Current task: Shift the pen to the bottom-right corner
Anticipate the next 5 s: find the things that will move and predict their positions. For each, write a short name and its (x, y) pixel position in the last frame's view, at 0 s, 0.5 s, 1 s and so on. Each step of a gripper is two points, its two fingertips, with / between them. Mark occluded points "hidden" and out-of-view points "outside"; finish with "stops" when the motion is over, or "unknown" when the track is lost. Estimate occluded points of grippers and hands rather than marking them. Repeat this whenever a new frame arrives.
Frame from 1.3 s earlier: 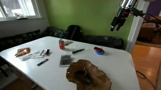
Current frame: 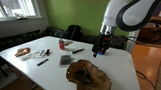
blue and silver pen: (88, 75) (88, 75) (88, 75) (88, 75) (88, 75) (88, 75) (88, 75) (89, 69) (93, 61) (105, 55) (115, 49)
gripper: (102, 54)/(95, 57) (103, 52)/(95, 54) (102, 60)/(91, 63) (98, 62)/(87, 65) (94, 65)/(83, 66) (93, 68)/(83, 68) (89, 70)/(85, 70) (86, 69)/(85, 69) (93, 59)/(91, 60) (110, 50)/(109, 51) (112, 49)/(111, 50)

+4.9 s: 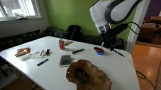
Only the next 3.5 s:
blue and silver pen: (113, 50) (119, 45) (124, 43) (124, 44) (122, 49) (123, 49) (120, 50) (118, 52)
gripper: (112, 49)/(111, 50) (116, 45)/(115, 46) (124, 42)/(123, 43) (119, 44)/(119, 45) (119, 48)/(119, 49) (118, 47)/(117, 48) (113, 48)/(113, 49) (115, 51)/(115, 52)

